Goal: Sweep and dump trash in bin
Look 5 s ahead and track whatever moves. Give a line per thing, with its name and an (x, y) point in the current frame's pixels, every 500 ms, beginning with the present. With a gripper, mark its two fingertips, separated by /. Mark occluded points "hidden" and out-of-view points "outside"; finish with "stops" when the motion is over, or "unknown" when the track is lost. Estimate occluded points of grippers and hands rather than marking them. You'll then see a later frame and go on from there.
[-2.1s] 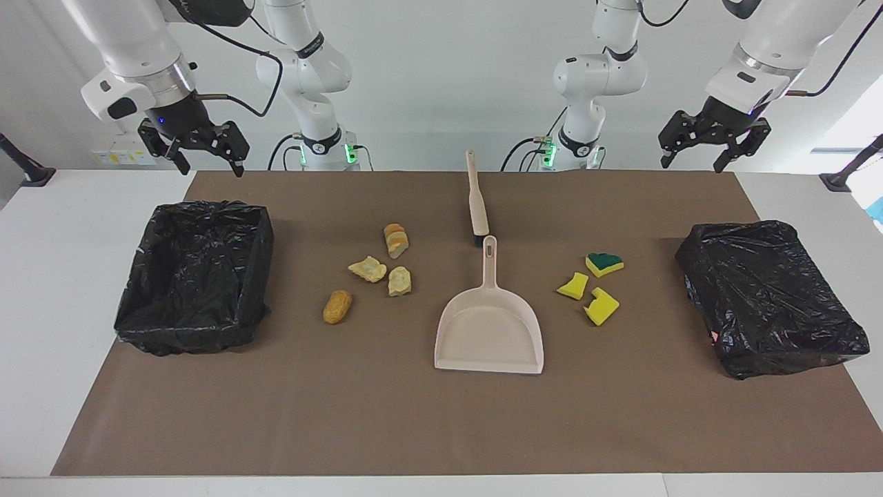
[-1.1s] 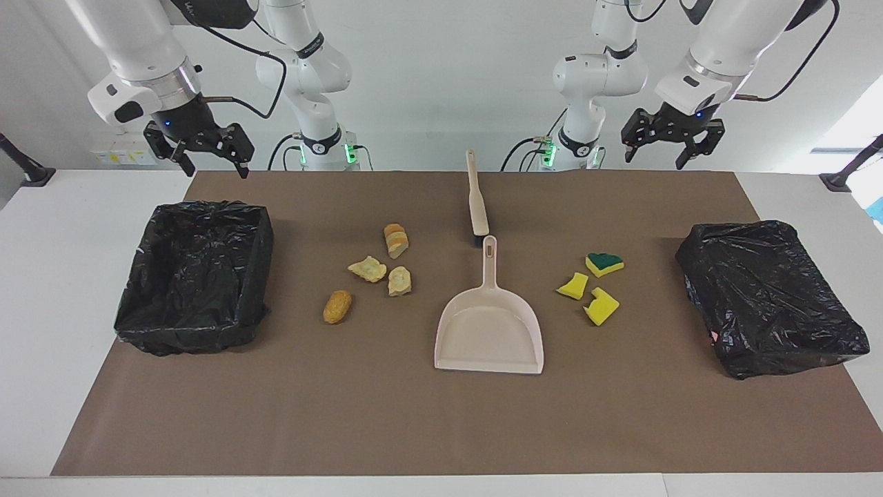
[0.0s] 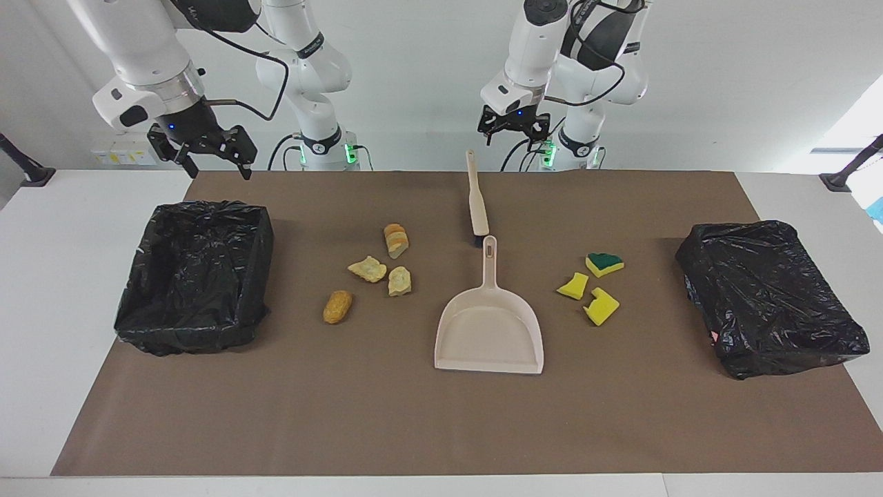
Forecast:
beige hand brush: (476, 202) (476, 202) (476, 202) (476, 202) (480, 199) (513, 195) (577, 211) (654, 250) (683, 263) stops
robot's left gripper: (488, 144)/(525, 150) (460, 169)/(493, 170) (454, 178)/(486, 178) (462, 179)/(477, 179) (471, 176)/(479, 175) (504, 163)/(514, 163) (569, 174)/(579, 174) (646, 216)/(657, 216) (674, 224)/(685, 224) (672, 231)/(683, 232) (671, 231)/(683, 232)
robot's right gripper: (197, 175)/(246, 176) (198, 175)/(247, 177) (201, 173)/(249, 175) (202, 173)/(250, 174) (203, 173)/(252, 174) (225, 189)/(273, 190) (311, 225)/(355, 231) (403, 247)/(444, 256) (472, 264)/(512, 271) (473, 270)/(507, 272) (481, 268)/(493, 269)

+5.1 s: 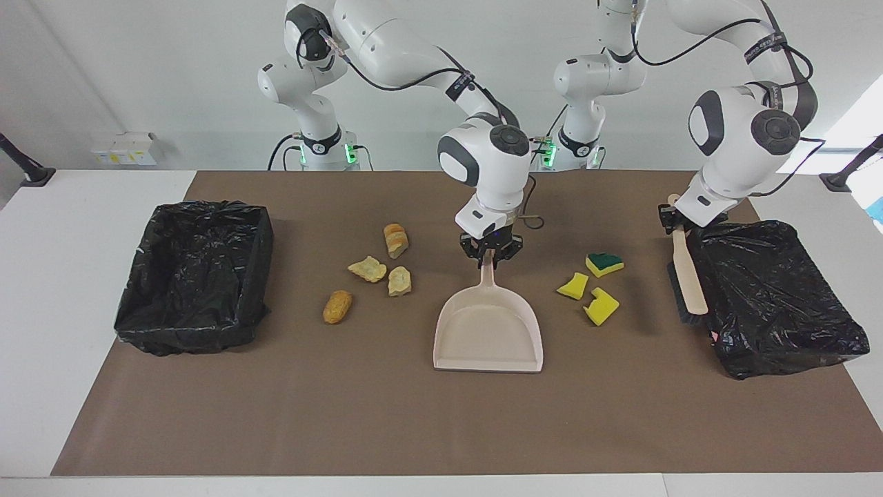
beige hand brush: (686, 266) (681, 265) (674, 262) (657, 253) (618, 252) (562, 250) (522, 239) (547, 248) (592, 284) (584, 296) (551, 270)
pale pink dustpan: (487, 323) (493, 311) (470, 285) (461, 273) (452, 268) (460, 269) (473, 270) stops
green and yellow sponge piece: (604, 264) (604, 264) (604, 264) (604, 264) (583, 261) (538, 255) (488, 265) (466, 276) stops
small yellow sponge piece: (573, 286) (573, 286) (573, 286) (573, 286) (572, 286) (548, 288) (513, 294) (501, 297) (501, 297) (501, 297) (487, 294)
notched yellow sponge piece: (602, 306) (602, 306) (602, 306) (602, 306) (597, 309) (576, 312) (560, 313) (560, 313) (560, 313) (551, 309) (522, 297)
robot's left gripper: (671, 231)/(683, 232) (668, 231)/(679, 231) (658, 231)/(668, 230) (644, 222)/(654, 221) (600, 226)/(609, 225) (546, 224)/(555, 223) (501, 210)/(510, 210) (528, 207)/(538, 207) (595, 251)/(605, 253) (585, 263)/(596, 265) (548, 225)/(558, 227)
robot's right gripper: (481, 267)/(493, 268) (467, 254)/(480, 252) (424, 236)/(435, 229) (410, 249)/(414, 239) (393, 262)/(394, 252) (406, 265)/(405, 255) (421, 270)/(421, 260) stops

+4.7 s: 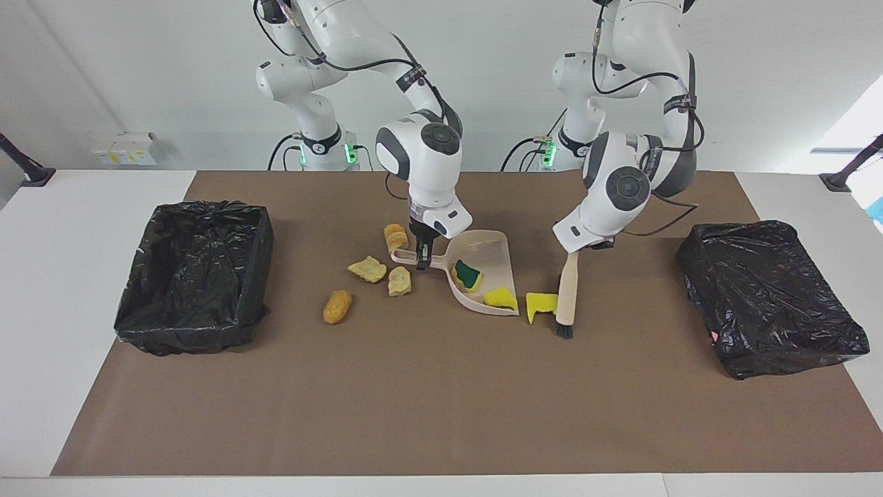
beige hand brush: (567, 287) (536, 254) (559, 242) (564, 225) (505, 213) (482, 214) (479, 216) stops
pale pink dustpan: (476, 271) (475, 271) (473, 273) (429, 270) (335, 268) (234, 252) (166, 242) (149, 240) (134, 230) (126, 223) (144, 225)
green and yellow sponge piece: (466, 276) (462, 270) (460, 272) (415, 266) (321, 263) (221, 247) (157, 237) (157, 236) (164, 232) (177, 231) (218, 245)
small yellow sponge piece: (501, 297) (473, 292) (468, 292) (422, 292) (324, 290) (220, 275) (153, 264) (152, 265) (161, 261) (162, 263) (170, 291)
notched yellow sponge piece: (542, 305) (503, 288) (495, 288) (452, 285) (357, 282) (255, 266) (191, 258) (191, 264) (212, 271) stops
robot's left gripper: (569, 245)/(579, 247) (538, 215)/(548, 219) (560, 208)/(570, 211) (566, 186)/(577, 187) (492, 177)/(502, 177) (475, 187)/(484, 187) (470, 190)/(479, 190) (471, 193)/(480, 193) (464, 193)/(488, 193) (465, 198)/(498, 197) (524, 217)/(560, 213)
robot's right gripper: (421, 269)/(421, 260) (420, 271)/(420, 261) (418, 272)/(418, 262) (370, 267)/(372, 256) (263, 266)/(268, 253) (156, 251)/(162, 238) (64, 227)/(71, 215) (66, 214)/(72, 201) (43, 194)/(50, 181) (44, 183)/(51, 170) (56, 182)/(64, 170)

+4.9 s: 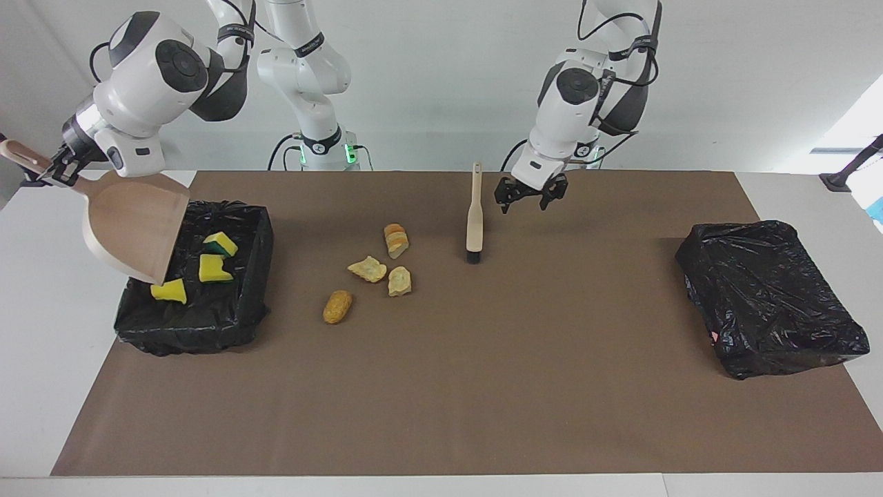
pale pink dustpan: (128, 222) (202, 236) (287, 259) (359, 299) (429, 318) (477, 340) (484, 345) stops
robot's left gripper: (508, 212)/(544, 209) (581, 229)/(616, 228) (659, 232)/(696, 231) (686, 208)/(730, 207) (692, 198)/(738, 198) (694, 179)/(741, 180) (692, 179)/(738, 180) (691, 179)/(736, 181) (689, 179)/(735, 181) (688, 180)/(733, 181) (604, 228)/(650, 233)
robot's right gripper: (46, 181)/(53, 168) (124, 194)/(135, 184) (232, 206)/(245, 199) (332, 237)/(346, 234) (424, 257)/(437, 257) (480, 284)/(493, 285) (472, 274)/(511, 278) (457, 240)/(497, 243) (440, 202)/(478, 204) (451, 188)/(485, 191) (462, 191)/(491, 193)

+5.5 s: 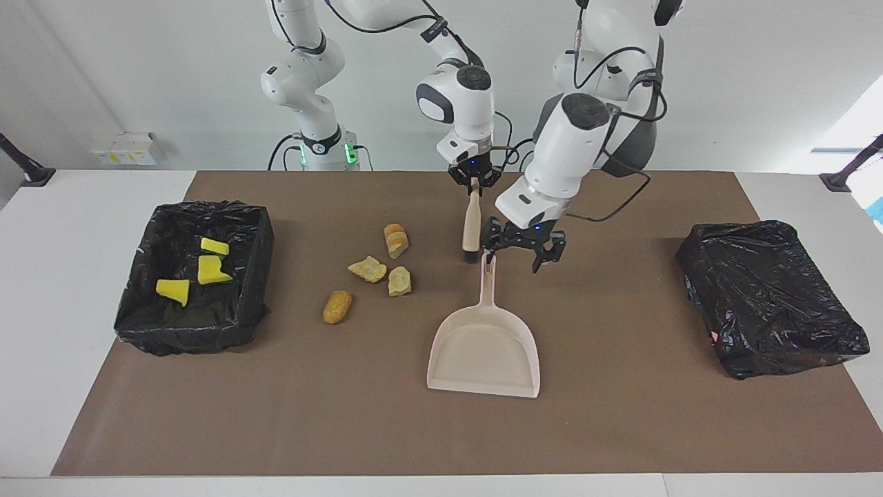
beige hand brush: (472, 218) (456, 213) (410, 215) (357, 231) (308, 254) (304, 273) (336, 273) (373, 264) (368, 260) (359, 251) (363, 229)
pale pink dustpan: (484, 345) (484, 345) (484, 345) (487, 344) (500, 341) (511, 339) (516, 335) (516, 334) (514, 332) (528, 313) (542, 280)
flat pale bread piece: (367, 269) (367, 269) (367, 269) (367, 269) (367, 269) (367, 269) (368, 269) (395, 264) stops
small bread chunk: (399, 282) (399, 282) (399, 282) (399, 282) (399, 282) (399, 282) (399, 282) (421, 275) (429, 273) stops
oval brown bread roll: (337, 306) (337, 306) (337, 306) (337, 306) (337, 306) (337, 306) (356, 302) (399, 293) (412, 292) stops
robot's left gripper: (491, 262)/(533, 270) (472, 275)/(510, 282) (473, 276)/(501, 282) (481, 278)/(493, 280) (509, 271)/(522, 274) (541, 274)/(553, 280) (547, 271)/(560, 278) (536, 267)/(570, 287) (543, 274)/(559, 283) (561, 265)/(572, 273) (604, 235)/(613, 245)
robot's right gripper: (471, 194)/(481, 195) (462, 188)/(471, 190) (414, 182)/(424, 184) (347, 197)/(358, 198) (284, 225)/(294, 224) (297, 246)/(307, 244) (329, 242)/(339, 241) (360, 236)/(369, 233) (363, 233)/(373, 229) (345, 223)/(356, 222) (361, 196)/(371, 197)

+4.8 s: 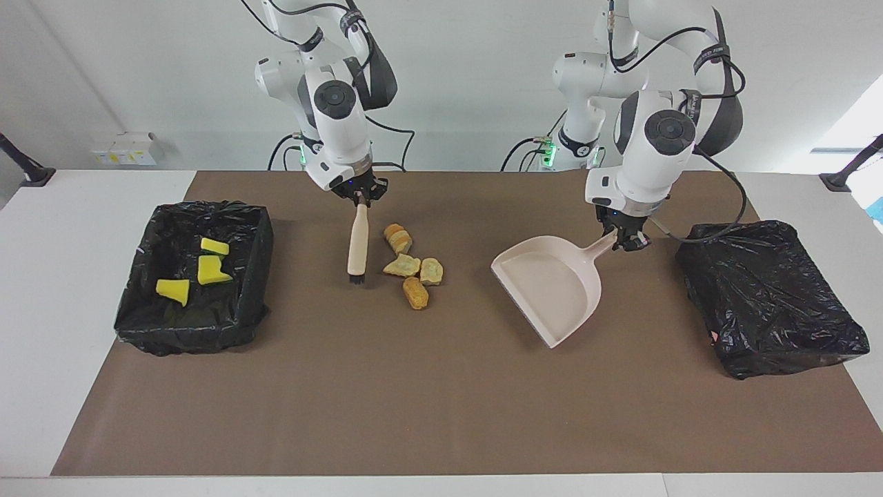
beige hand brush: (359, 237) (373, 223) (398, 235) (434, 249) (435, 250) (411, 256) (384, 283) (436, 277) (434, 260) (436, 240) (447, 215)
pale pink dustpan: (553, 283) (523, 278) (504, 282) (504, 283) (505, 286) (506, 290) (506, 291) (507, 292) (517, 300) (535, 308) (571, 315)
striped croissant piece: (397, 239) (400, 240) (418, 250) (455, 266) (478, 268) (490, 272) (490, 275) (491, 275) (504, 282) (522, 289) (555, 294)
flat pale bread piece: (402, 265) (402, 265) (410, 271) (448, 289) (477, 295) (494, 302) (495, 304) (497, 304) (512, 312) (535, 319) (574, 324)
small bread chunk: (430, 272) (430, 272) (439, 275) (474, 284) (500, 288) (515, 293) (516, 294) (517, 295) (533, 301) (556, 306) (596, 311)
oval brown bread roll: (415, 293) (415, 293) (417, 298) (422, 312) (422, 312) (422, 312) (426, 311) (463, 297) (477, 294) (496, 293) (528, 300)
robot's left gripper: (608, 238)/(617, 248) (577, 245)/(583, 255) (562, 254)/(567, 263) (562, 254)/(567, 264) (562, 255)/(568, 264) (562, 255)/(569, 264) (561, 255)/(569, 264) (561, 255)/(569, 264) (562, 255)/(570, 264) (575, 262)/(585, 271) (630, 254)/(642, 262)
robot's right gripper: (358, 204)/(368, 205) (385, 190)/(394, 192) (404, 209)/(412, 211) (435, 227)/(445, 227) (465, 216)/(475, 215) (404, 224)/(414, 224) (369, 256)/(379, 255) (422, 249)/(431, 246) (445, 233)/(454, 230) (414, 211)/(424, 208) (441, 182)/(450, 181)

